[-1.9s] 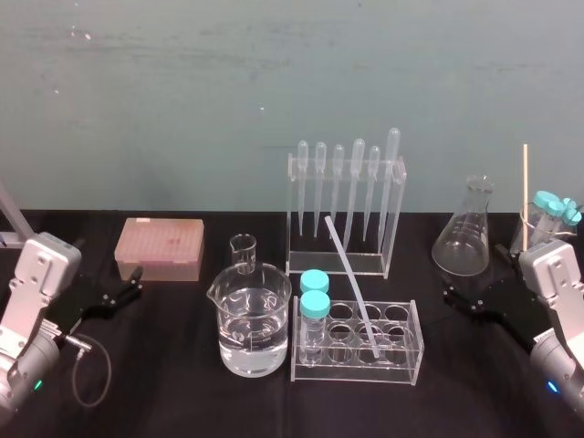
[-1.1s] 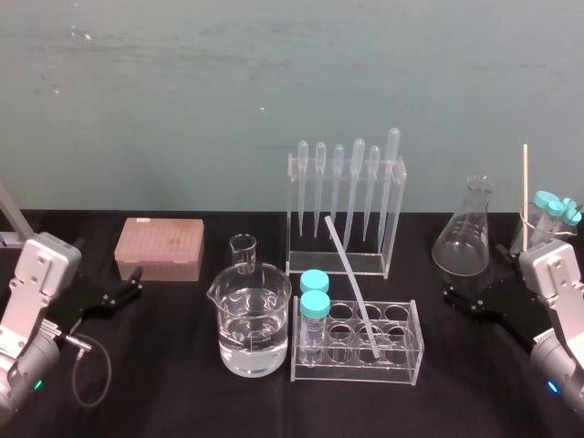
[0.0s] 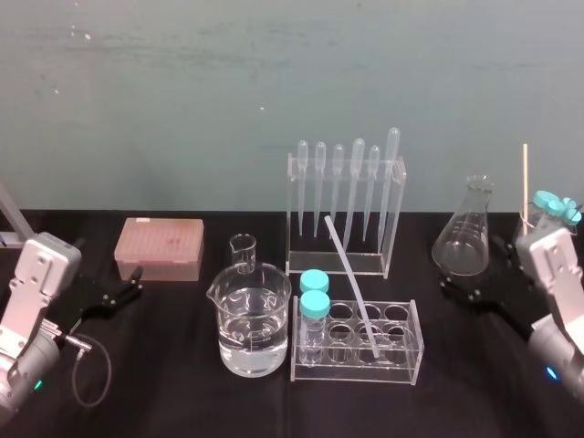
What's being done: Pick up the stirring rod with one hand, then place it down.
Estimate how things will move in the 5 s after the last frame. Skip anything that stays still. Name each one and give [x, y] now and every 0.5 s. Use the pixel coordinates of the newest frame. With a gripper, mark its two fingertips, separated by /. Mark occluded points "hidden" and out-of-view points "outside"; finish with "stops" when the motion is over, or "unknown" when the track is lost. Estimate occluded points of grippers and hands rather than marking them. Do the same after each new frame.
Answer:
translucent white stirring rod: [353, 287] [353, 287] [353, 287] [353, 287] [353, 287] [353, 287] [358, 268] [370, 249] [392, 202] [413, 149] [415, 152]
robot's right gripper: [440, 265]/[489, 239] [363, 245]/[404, 226] [318, 261]/[354, 240] [310, 258]/[345, 236] [314, 255]/[342, 238] [324, 250]/[336, 243] [333, 236]/[336, 234] [356, 225]/[360, 222] [382, 156]/[386, 154] [414, 100]/[418, 98] [410, 108]/[413, 106]

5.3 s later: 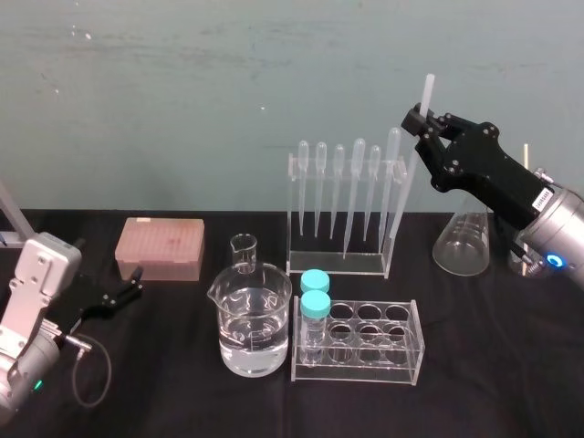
translucent white stirring rod: [412, 156] [410, 162] [407, 167] [405, 169] [403, 170] [402, 172] [400, 175] [398, 178] [395, 179] [392, 184] [385, 208]
robot's right gripper: [407, 113]/[411, 110] [404, 119]/[407, 116] [400, 124]/[404, 122] [398, 126]/[401, 123] [397, 127]/[400, 124] [395, 129]/[399, 126] [394, 131]/[397, 128] [390, 136]/[394, 133] [388, 136]/[392, 133] [384, 139]/[388, 136] [373, 176]/[376, 173]

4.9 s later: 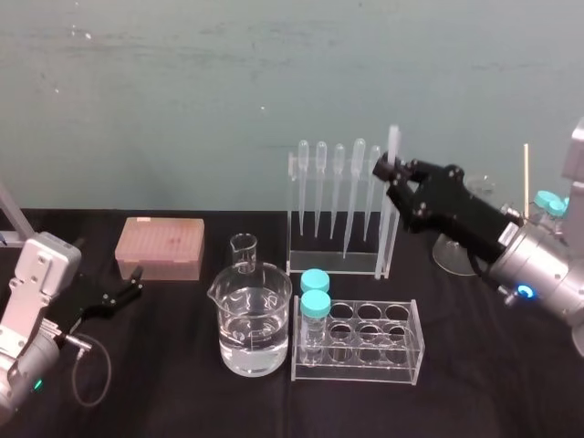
translucent white stirring rod: [387, 202] [377, 235] [372, 252] [367, 268] [366, 275] [367, 275] [371, 278] [377, 281] [382, 284] stops
robot's right gripper: [376, 162]/[380, 159] [365, 197]/[368, 194] [359, 207]/[362, 204] [352, 225]/[355, 222] [352, 246]/[355, 243] [354, 239]/[357, 236] [345, 243]/[360, 230] [340, 244]/[372, 220] [382, 249]/[424, 231] [462, 247]/[511, 245] [472, 259]/[523, 257]

